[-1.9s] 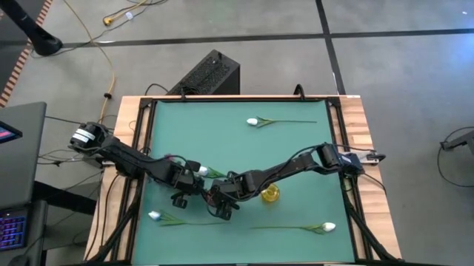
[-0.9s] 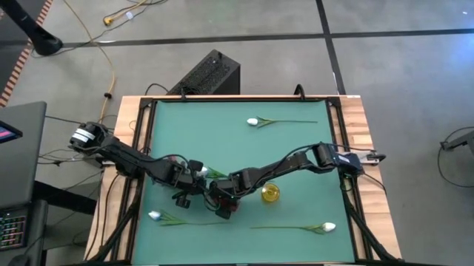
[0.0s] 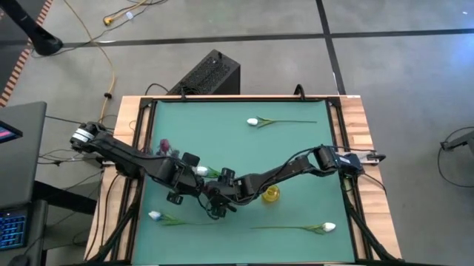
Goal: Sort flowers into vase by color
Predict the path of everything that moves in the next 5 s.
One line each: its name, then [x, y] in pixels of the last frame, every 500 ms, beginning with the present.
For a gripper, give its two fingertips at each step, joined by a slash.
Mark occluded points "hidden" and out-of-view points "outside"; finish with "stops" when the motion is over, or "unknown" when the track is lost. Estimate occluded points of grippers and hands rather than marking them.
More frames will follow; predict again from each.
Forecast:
red glass vase: [216, 192] [206, 176] [201, 160] [207, 152] [213, 144] [214, 145] [215, 145] [213, 143] [213, 139] stops
bunch of purple flowers: [169, 160] [163, 142] [160, 126] [169, 115] [180, 106] [185, 105] [186, 105] [202, 112] [211, 109] stops
robot's left gripper: [193, 177]/[192, 178] [189, 163]/[189, 164] [188, 148]/[188, 149] [193, 132]/[193, 133] [199, 124]/[198, 124] [203, 125]/[202, 125] [204, 126]/[203, 126] [211, 127]/[203, 131] [214, 129]/[204, 134] [207, 141]/[199, 150] [199, 159]/[196, 174]
robot's right gripper: [210, 196]/[214, 184] [203, 180]/[207, 168] [195, 164]/[199, 152] [194, 150]/[198, 139] [200, 141]/[204, 131] [202, 140]/[207, 130] [203, 140]/[208, 130] stops

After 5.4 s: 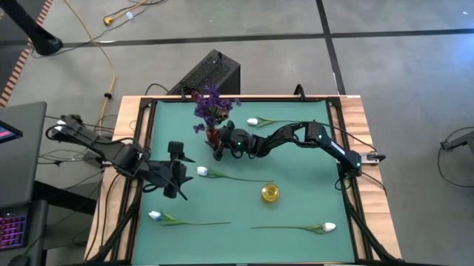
white tulip: [276, 122] [276, 122] [276, 122] [276, 122] [276, 122] [276, 122] [277, 122] [278, 120] [278, 117] [274, 129] [268, 151]
robot's left gripper: [195, 162]/[193, 177] [194, 165]/[192, 179] [194, 166]/[193, 180] [198, 167]/[199, 180] [200, 153]/[203, 166] [200, 145]/[204, 157] [201, 145]/[204, 155] [203, 153]/[205, 161] [204, 161]/[204, 170] stops
robot's right gripper: [206, 142]/[211, 132] [207, 146]/[214, 132] [217, 148]/[223, 134] [252, 147]/[258, 132] [274, 128]/[278, 114] [280, 127]/[283, 114] [285, 124]/[285, 122] [283, 116]/[283, 116] [282, 120]/[282, 120] [272, 148]/[272, 148] [264, 176]/[265, 175]

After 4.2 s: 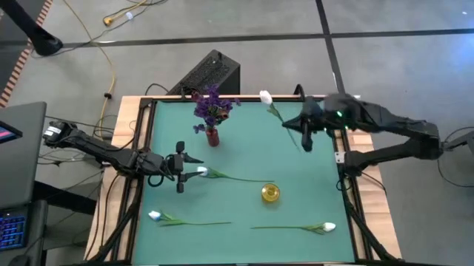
white tulip: [278, 116] [272, 138] [266, 160] [261, 178] [261, 176] [260, 178] [258, 179] [256, 183] [254, 188] stops
robot's right gripper: [281, 126]/[281, 126] [267, 164]/[267, 164] [267, 179]/[267, 178] [263, 181]/[264, 181] [266, 179]/[266, 178] [265, 179]/[265, 179] [262, 184]/[263, 182] [262, 186]/[263, 184] [264, 197]/[266, 188] [275, 221]/[275, 212] [280, 235]/[281, 228]

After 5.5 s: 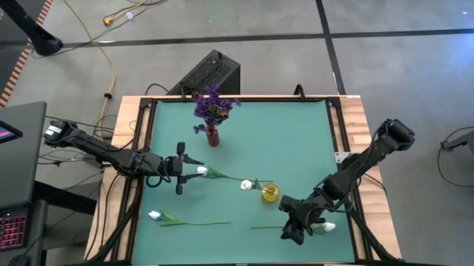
white tulip: [299, 228] [299, 228] [299, 228] [299, 228] [299, 228] [299, 228] [300, 228] [300, 226] [297, 213] [289, 195] [287, 169]
robot's right gripper: [282, 239]/[284, 232] [288, 240]/[290, 233] [290, 247]/[294, 241] [291, 241]/[293, 235] [295, 231]/[296, 225] [296, 229]/[297, 223] [297, 231]/[297, 227] [295, 228]/[295, 227] [289, 214]/[289, 214] [285, 199]/[285, 198] [284, 178]/[284, 178]

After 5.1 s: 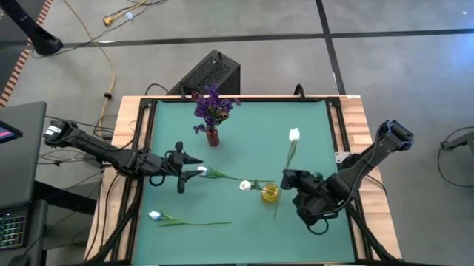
white tulip: [287, 164] [286, 159] [284, 154] [283, 149] [282, 150] [280, 152] [278, 154] [272, 157] stops
robot's left gripper: [203, 163]/[204, 171] [203, 159]/[204, 167] [202, 158]/[204, 165] [202, 159]/[204, 166] [202, 159]/[204, 166] [202, 159]/[204, 166] [202, 159]/[204, 166] [202, 158]/[204, 166] [203, 160]/[204, 168] [223, 171]/[223, 181] [236, 175]/[234, 187]
robot's right gripper: [284, 171]/[284, 171] [283, 151]/[282, 151] [281, 153]/[281, 153] [280, 154]/[279, 154] [278, 156]/[278, 156] [277, 158]/[277, 158] [276, 161]/[275, 161] [275, 165]/[272, 165] [279, 177]/[275, 173] [290, 194]/[290, 185] [294, 198]/[295, 190]

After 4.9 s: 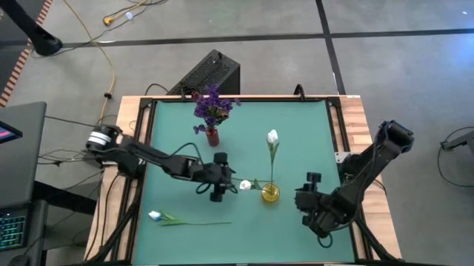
white tulip: [230, 176] [230, 176] [230, 176] [230, 176] [230, 176] [230, 176] [230, 176] [229, 176] [215, 181] [194, 192] [180, 204]
robot's left gripper: [235, 173]/[234, 185] [234, 177]/[233, 189] [231, 178]/[230, 190] [230, 180]/[229, 188] [225, 184]/[225, 185] [223, 177]/[223, 178] [230, 175]/[229, 185] [225, 176]/[224, 185] [218, 180]/[218, 180] [195, 189]/[195, 190] [189, 217]/[189, 217]
robot's right gripper: [295, 197]/[296, 189] [293, 200]/[294, 192] [293, 199]/[294, 191] [293, 199]/[294, 191] [289, 202]/[290, 194] [279, 212]/[279, 203] [279, 212]/[279, 204] [279, 213]/[279, 204] [277, 215]/[276, 206] [276, 231]/[274, 222] [257, 242]/[255, 233]

